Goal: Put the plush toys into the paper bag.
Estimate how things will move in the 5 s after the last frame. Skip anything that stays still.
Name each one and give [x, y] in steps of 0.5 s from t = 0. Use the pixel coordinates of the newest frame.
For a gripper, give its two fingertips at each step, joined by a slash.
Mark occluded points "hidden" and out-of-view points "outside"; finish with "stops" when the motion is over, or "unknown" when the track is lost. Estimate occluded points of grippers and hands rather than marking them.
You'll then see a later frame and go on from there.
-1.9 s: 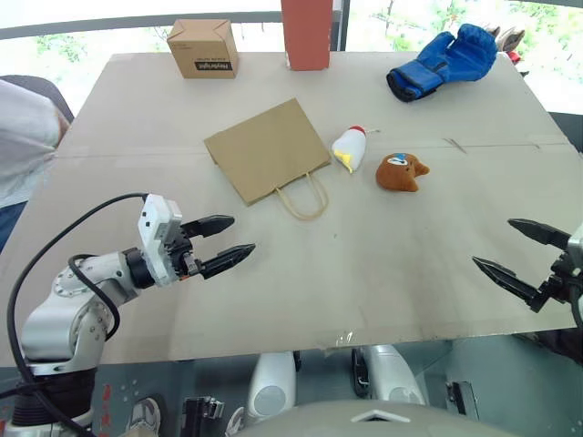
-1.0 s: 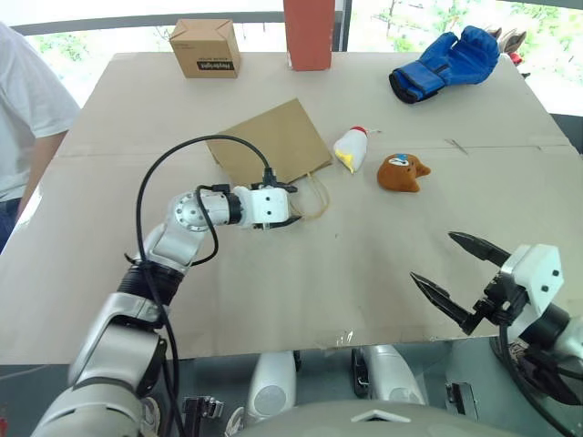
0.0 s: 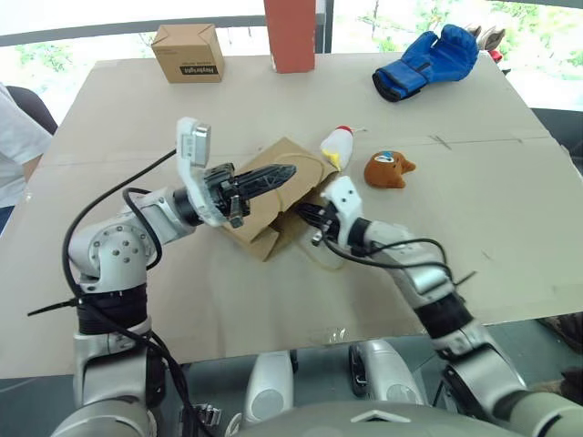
brown paper bag: [275, 198] [262, 200] [256, 186] [250, 181] [257, 184] [265, 193] [251, 201] [266, 211] [281, 221] [281, 225] [260, 226]
brown plush toy: [390, 170] [390, 170] [394, 170] [391, 170] [380, 167] [348, 176] [301, 207] [306, 211] [312, 215] hidden [277, 232]
left gripper: [293, 167]/[296, 169] [254, 112]/[257, 117] [249, 117]/[251, 123] [253, 113]/[256, 118] [267, 118]/[269, 123] [288, 122]/[291, 128] [305, 133]/[308, 138] [320, 143]/[323, 147] [335, 153]/[337, 156] [340, 163]/[343, 167] [287, 166]/[290, 169]
right gripper: [297, 207]/[294, 209] [272, 219]/[269, 225] [301, 188]/[287, 210] [399, 150]/[381, 158] [374, 161]/[369, 166] [344, 172]/[340, 177] [295, 203]/[293, 207] [301, 209]/[299, 213] [306, 214]/[304, 219] [296, 219]/[295, 227] [305, 198]/[290, 224]

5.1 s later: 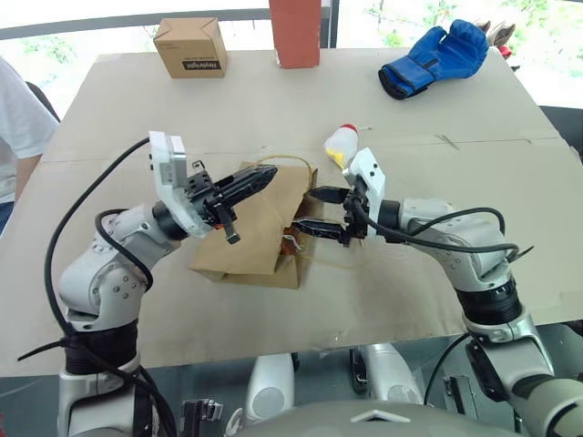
brown paper bag: [256, 227] [239, 213] [239, 206] [240, 202] [251, 204] [255, 211] [256, 210] [255, 203] [256, 200] [257, 201] [262, 200]
white plush toy with red top: [341, 147] [337, 147] [341, 147] [327, 162] [314, 181] [285, 199] [281, 200] [285, 195] stops
brown plush toy: [277, 232] [256, 219] [253, 211] [250, 202] [266, 202] hidden hidden [263, 205] [264, 205] hidden hidden
left gripper: [274, 166]/[277, 169] [253, 146]/[256, 149] [253, 131]/[255, 135] [274, 112]/[276, 117] [299, 110]/[302, 116] [316, 123]/[318, 127] [299, 119]/[302, 124] [268, 107]/[272, 113] [256, 105]/[260, 111] [257, 112]/[261, 118] [255, 110]/[260, 115]
right gripper: [309, 192]/[291, 223] [349, 130]/[329, 140] [346, 140]/[337, 148] [335, 155]/[330, 166] [322, 173]/[317, 184] [285, 190]/[283, 201] [308, 199]/[303, 209] [362, 209]/[350, 217] [358, 223]/[350, 226] [344, 209]/[341, 212] [341, 217]/[336, 221]

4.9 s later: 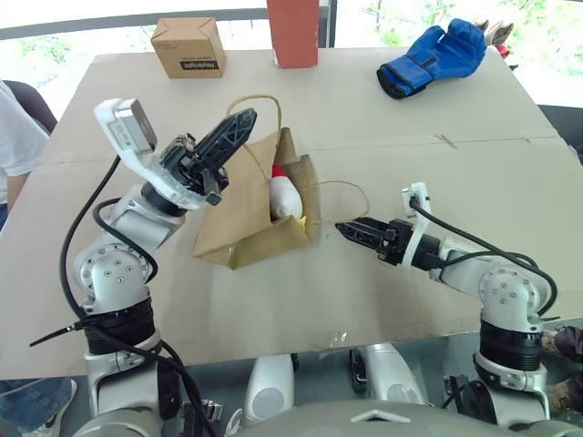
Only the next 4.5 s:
brown paper bag: [256, 200] [284, 201] [311, 202] [330, 204] [338, 200] [339, 189] [343, 182] [343, 183] [339, 185] [337, 187]
white plush toy with red top: [285, 197] [301, 195] [316, 194] [326, 195] [331, 192] [328, 185] hidden hidden hidden [332, 179]
left gripper: [252, 108]/[257, 114] [266, 115]/[272, 120] [280, 122]/[287, 127] [263, 120]/[282, 139] [278, 193]/[288, 223] [295, 194]/[318, 227] [308, 196]/[316, 204] [298, 181]/[302, 184] [271, 188]/[282, 205] [252, 197]/[270, 224]
right gripper: [339, 222]/[335, 225] [347, 199]/[339, 205] [355, 175]/[343, 185] [375, 165]/[347, 188] [406, 218]/[393, 238] [330, 214]/[324, 223] [325, 215]/[322, 220] [429, 221]/[402, 252] [465, 220]/[433, 262] [473, 218]/[442, 263]

